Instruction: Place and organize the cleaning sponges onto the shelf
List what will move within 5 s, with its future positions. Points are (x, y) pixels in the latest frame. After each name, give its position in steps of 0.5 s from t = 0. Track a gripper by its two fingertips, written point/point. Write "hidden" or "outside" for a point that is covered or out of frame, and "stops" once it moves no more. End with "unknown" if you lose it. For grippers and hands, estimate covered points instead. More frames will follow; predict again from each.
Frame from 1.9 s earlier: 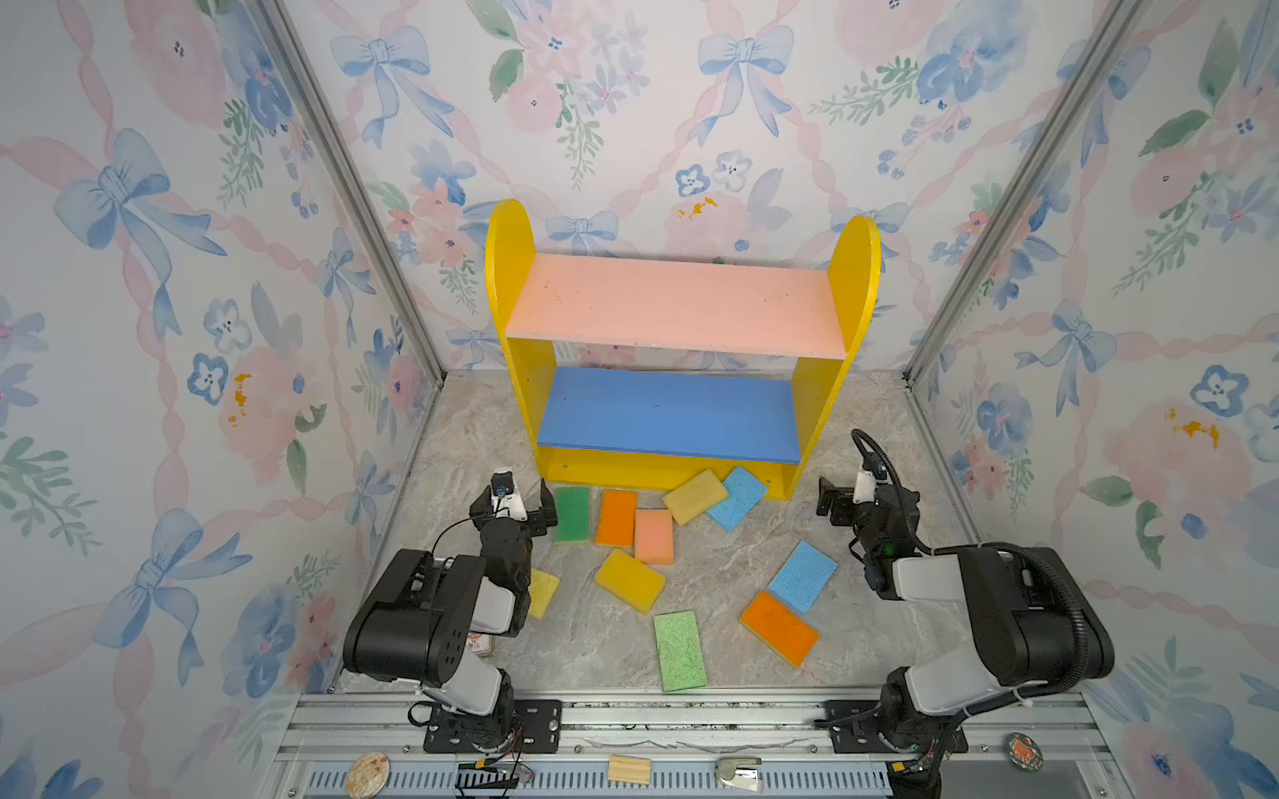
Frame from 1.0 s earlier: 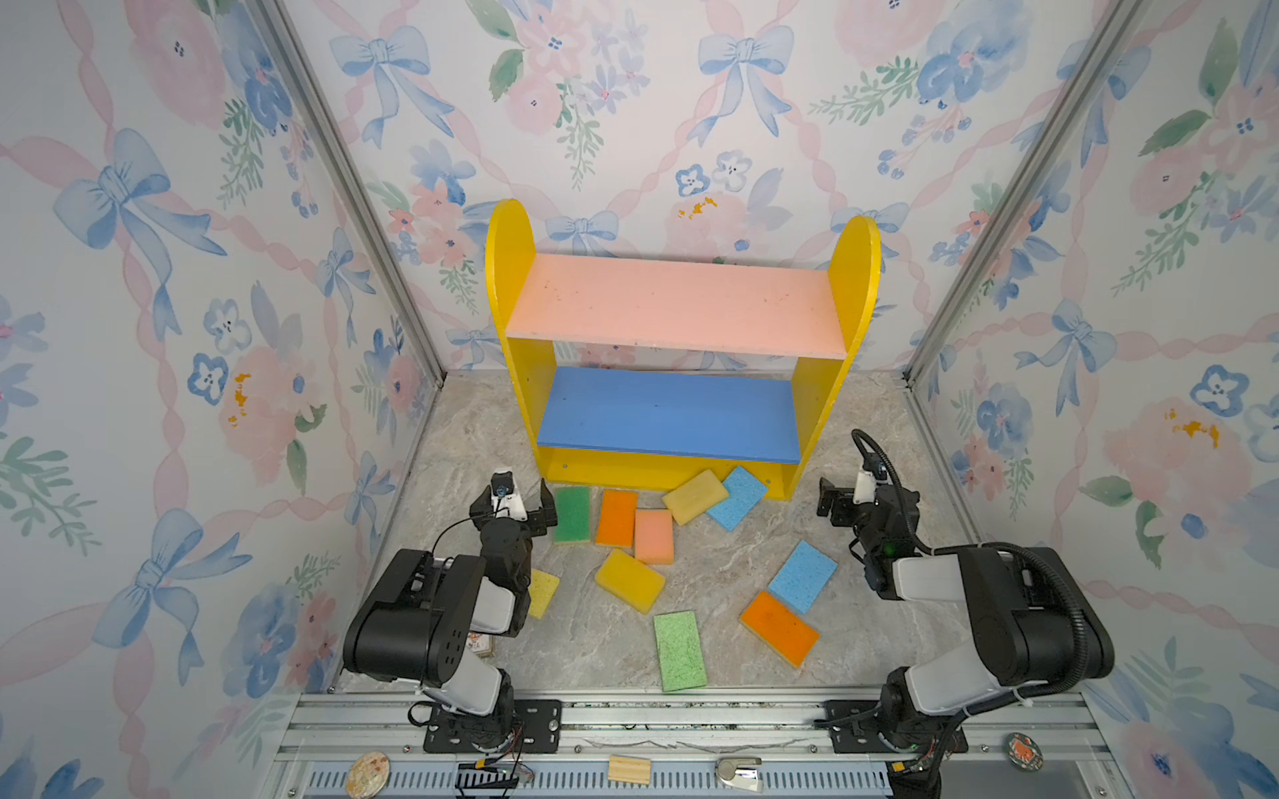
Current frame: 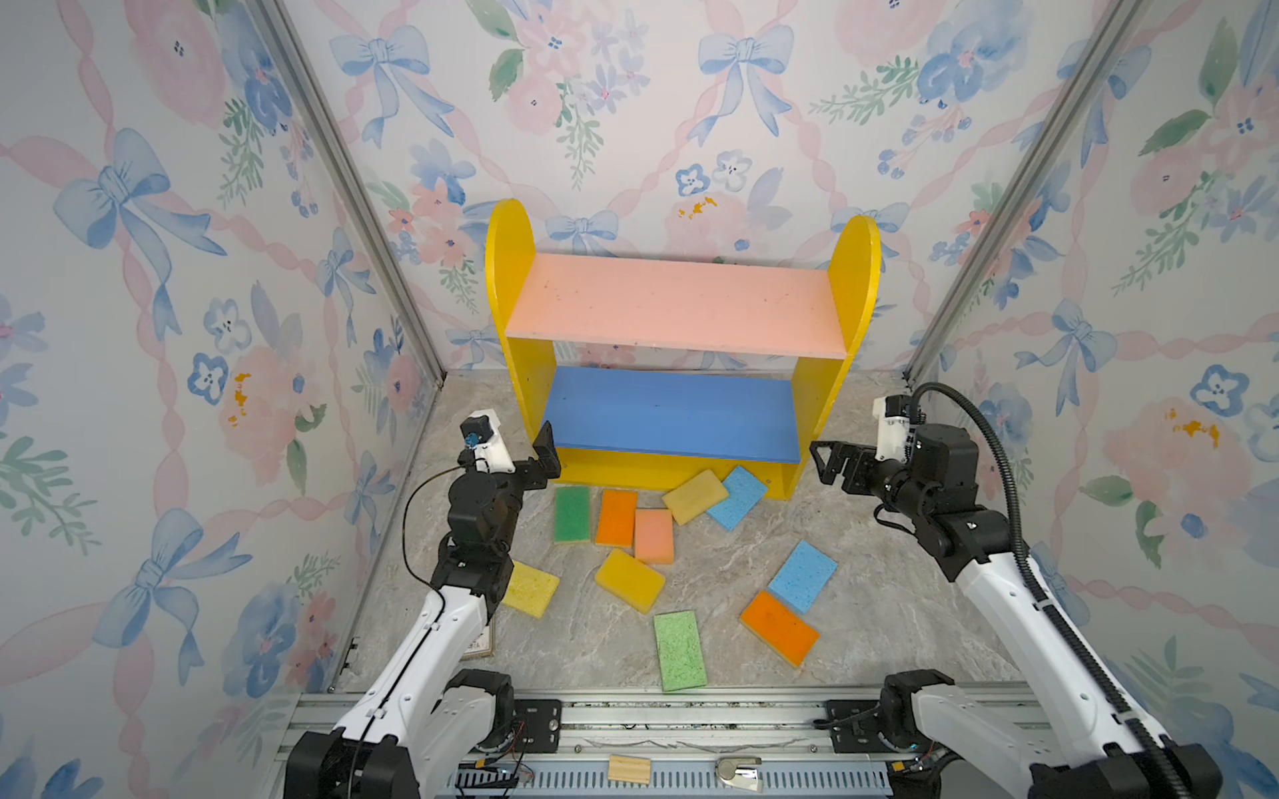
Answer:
yellow shelf with pink and blue boards: (677, 364) (677, 364) (677, 363) (677, 360) (692, 373) (706, 386) (715, 396) stops
golden yellow sponge: (630, 579) (630, 579) (630, 579) (630, 579) (628, 593) (628, 608) (629, 619) stops
tan yellow sponge: (695, 495) (695, 495) (696, 494) (697, 490) (707, 507) (717, 524) (724, 535) stops
salmon pink sponge: (653, 535) (653, 535) (653, 535) (653, 535) (658, 545) (662, 555) stops
orange sponge: (616, 517) (616, 517) (616, 517) (616, 517) (620, 532) (624, 547) stops
dark green sponge: (572, 513) (572, 513) (572, 513) (572, 513) (576, 528) (580, 544) (583, 553) stops
blue sponge: (735, 497) (735, 497) (736, 495) (737, 490) (748, 507) (759, 524) (764, 535) stops
robot's left gripper: (496, 429)/(548, 425) (493, 400)/(544, 399) (508, 365)/(540, 366) (522, 361)/(527, 362) (519, 379)/(524, 379) (542, 404)/(547, 404) (516, 405)/(573, 408) (539, 482)/(582, 478) (577, 553)/(610, 535) stops
robot's right gripper: (811, 446)/(856, 451) (793, 416)/(832, 415) (802, 400)/(834, 400) (819, 394)/(827, 394) (826, 403)/(833, 403) (864, 439)/(871, 439) (861, 440)/(910, 450) (840, 539)/(885, 544) (730, 650)/(777, 628) (670, 680)/(713, 648) (667, 683)/(710, 651)

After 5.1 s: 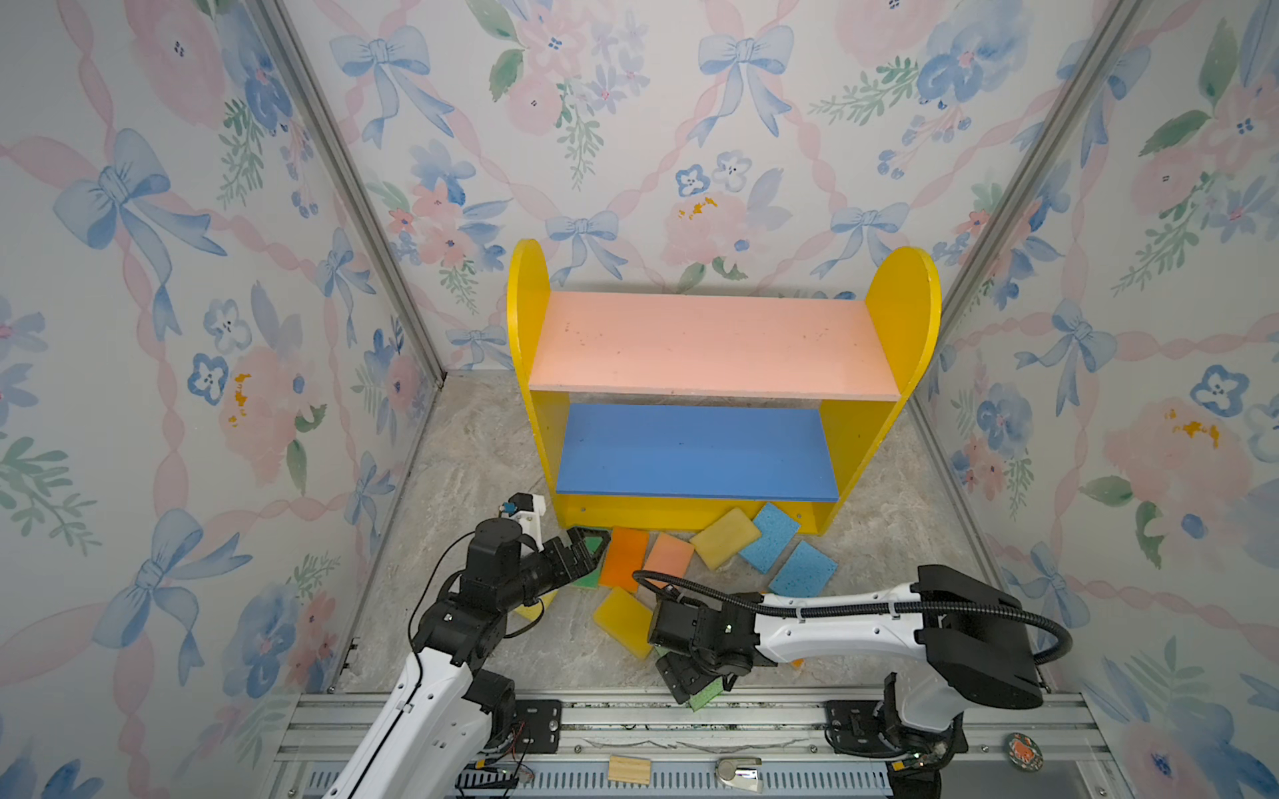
light green sponge: (690, 665) (697, 661) (696, 584) (696, 534) (690, 535) (683, 526) (670, 518) (657, 510) (644, 496) (626, 477) (591, 471)
robot's left gripper: (575, 553)/(608, 536) (577, 554)/(609, 537) (589, 547)/(619, 533) (662, 584)/(687, 582) (682, 564)/(692, 563) (672, 550)/(672, 549) (655, 541)/(655, 541) (647, 542)/(648, 542) (637, 542)/(647, 539) (535, 537)/(576, 520) (510, 542)/(561, 522)
robot's right gripper: (670, 682)/(710, 652) (680, 666)/(709, 646) (679, 574)/(702, 571) (684, 529)/(709, 536) (677, 536)/(703, 542) (683, 522)/(718, 530) (677, 533)/(692, 537) (670, 535)/(677, 537) (673, 532)/(675, 532) (638, 502)/(639, 502) (603, 491)/(604, 492)

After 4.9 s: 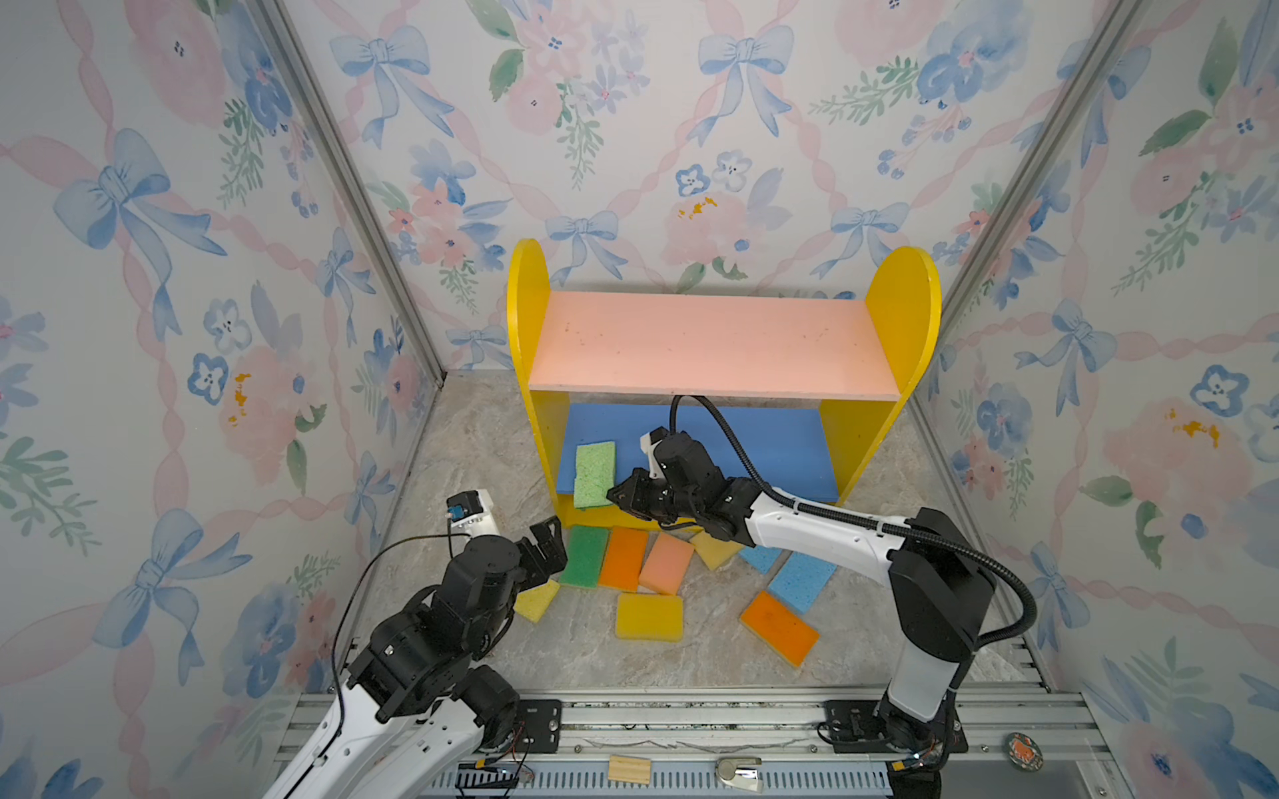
golden yellow sponge: (649, 617) (649, 617) (649, 617) (649, 617) (649, 617) (649, 617) (649, 617) (649, 617) (660, 586) (675, 550) (679, 536)
robot's left gripper: (509, 543)/(559, 522) (498, 541)/(546, 517) (511, 549)/(554, 527) (513, 547)/(555, 526) (523, 551)/(564, 531) (552, 575)/(587, 554) (560, 576)/(595, 556) (573, 577)/(608, 557) (575, 579)/(609, 559) (619, 554)/(643, 540) (658, 549)/(681, 538)
robot's right gripper: (608, 495)/(609, 495) (591, 482)/(592, 482) (582, 472)/(592, 479) (578, 465)/(608, 477) (622, 518)/(669, 515) (673, 606)/(716, 604) (664, 604)/(687, 605) (670, 608)/(675, 609) (678, 590)/(678, 590) (707, 549)/(707, 549) (705, 537)/(706, 538)

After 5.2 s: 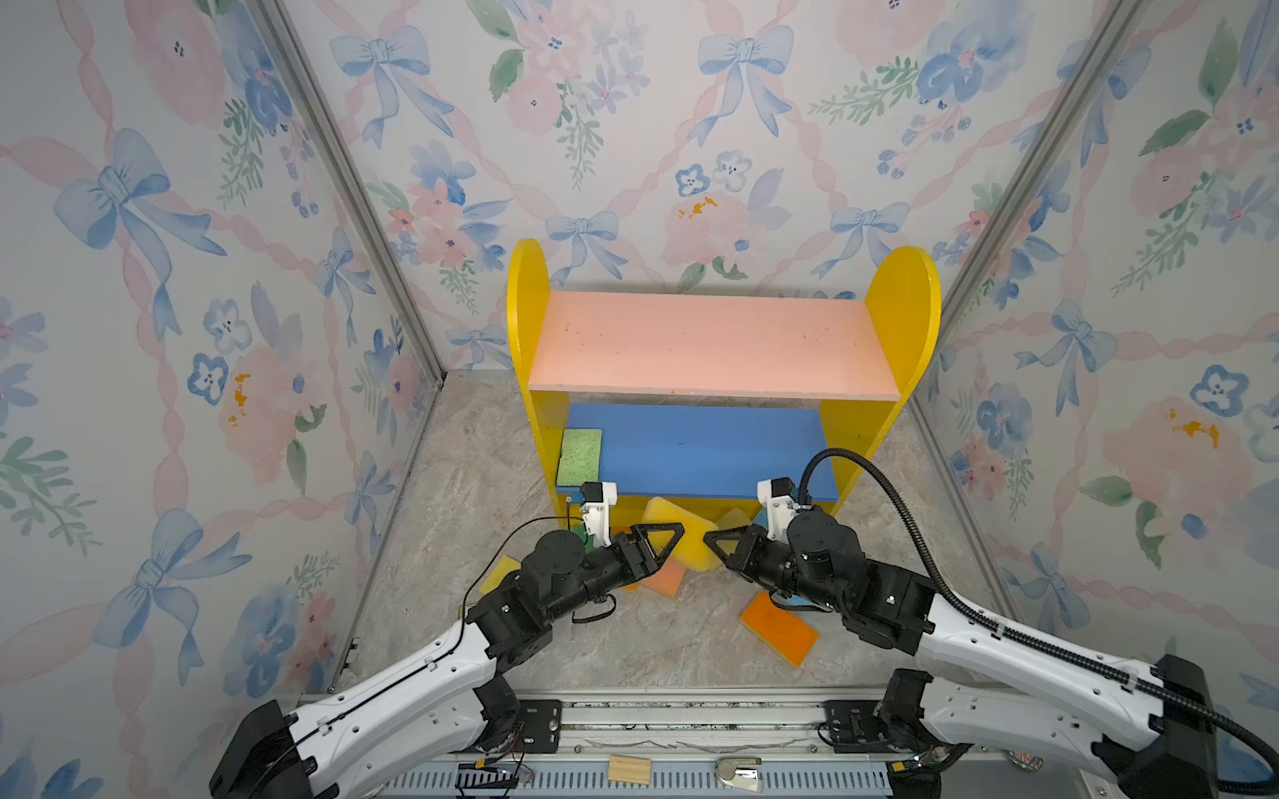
golden yellow sponge: (679, 533) (671, 525) (671, 530) (677, 543) (681, 543) (683, 525) (657, 492) (634, 467) (621, 459) stops
robot's left gripper: (665, 536)/(682, 528) (664, 510)/(665, 509) (676, 528)/(677, 528) (678, 539)/(678, 539) (678, 540)/(678, 540) (662, 527)/(676, 531) (558, 507)/(600, 500) (524, 516)/(573, 506) (521, 516)/(570, 506) (524, 516)/(572, 506) (533, 519)/(580, 510)
robot's right gripper: (705, 538)/(706, 538) (708, 532)/(742, 540) (708, 562)/(728, 546) (697, 553)/(708, 544) (700, 545)/(703, 543) (706, 530)/(706, 530) (685, 502)/(686, 503) (641, 470)/(643, 470) (627, 466)/(632, 470) (618, 452)/(640, 469) (642, 472)/(678, 488)

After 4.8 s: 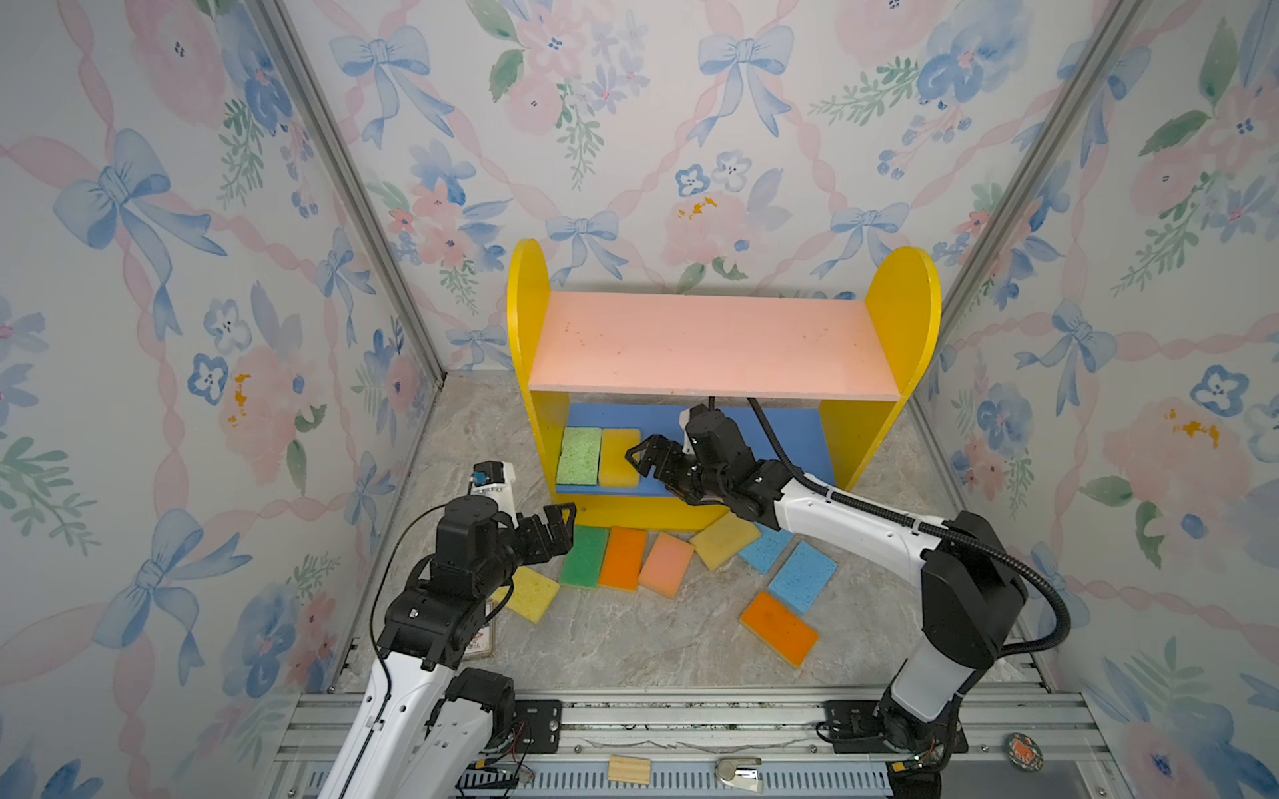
tan yellow sponge: (725, 537) (725, 537) (725, 537) (726, 537) (727, 536) (729, 541) (685, 564) (675, 567) (667, 563) (662, 553) (661, 546)
robot's left gripper: (527, 517)/(575, 507) (558, 538)/(598, 531) (575, 550)/(610, 539) (575, 548)/(610, 537) (575, 549)/(610, 537) (590, 552)/(620, 540) (639, 562)/(653, 552) (656, 550)/(660, 547) (659, 539)/(659, 538) (648, 526)/(648, 526) (647, 526)/(647, 526)
robot's right gripper: (627, 455)/(658, 475) (691, 522)/(729, 535) (714, 553)/(740, 569) (708, 549)/(727, 564) (713, 547)/(719, 552) (728, 558)/(734, 562) (683, 590)/(688, 589) (671, 598)/(675, 596) (672, 591)/(687, 587) (678, 586)/(686, 584) (677, 580)/(679, 580)

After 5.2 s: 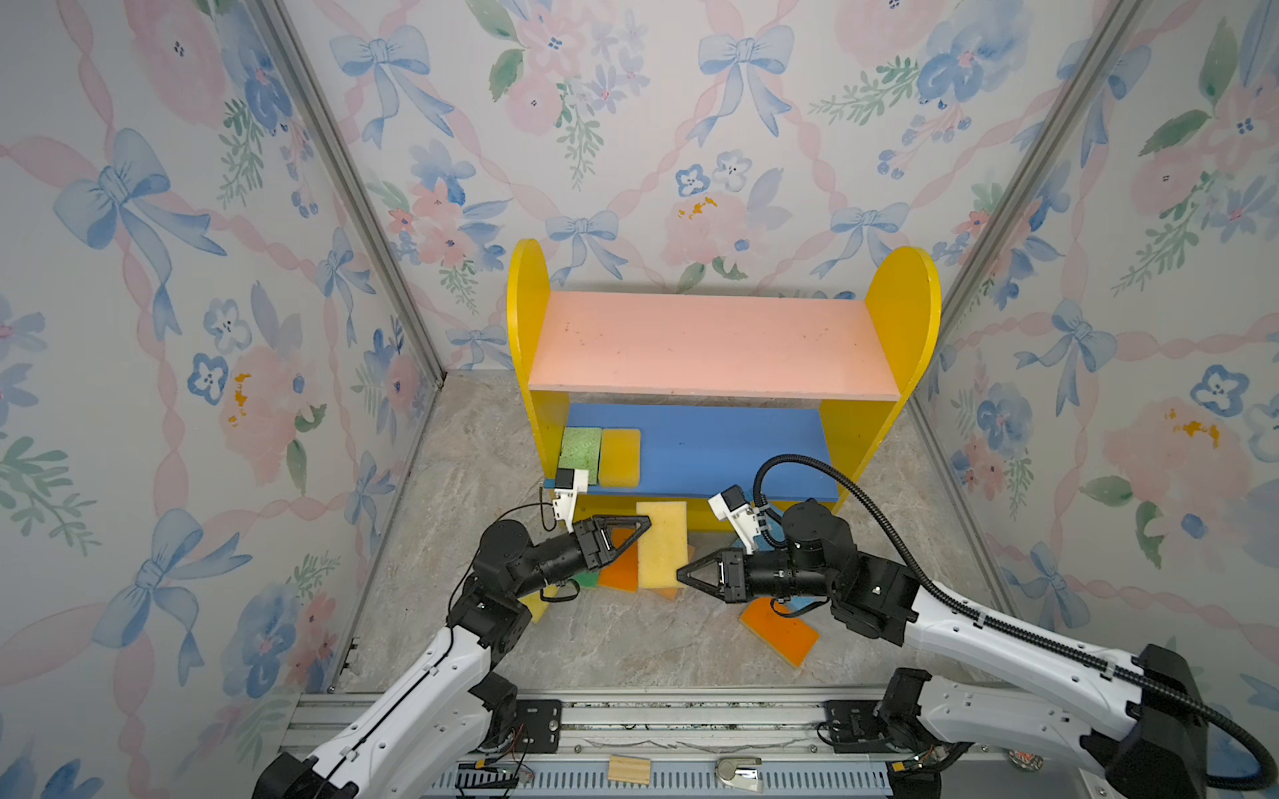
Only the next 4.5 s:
tan yellow sponge: (661, 543) (690, 487) (668, 458) stops
robot's left gripper: (645, 527)/(649, 524) (573, 509)/(601, 498) (548, 516)/(584, 507) (549, 516)/(585, 508) (549, 516)/(585, 508) (549, 516)/(585, 508) (550, 516)/(586, 508) (577, 527)/(610, 524) (580, 529)/(614, 526) (589, 535)/(622, 533)
robot's right gripper: (678, 575)/(680, 575) (698, 516)/(700, 517) (674, 482)/(677, 483) (674, 474)/(691, 481) (667, 463)/(679, 469) (659, 454)/(679, 463) (686, 488)/(722, 497) (690, 588)/(724, 595) (673, 578)/(691, 585) (675, 577)/(679, 578)

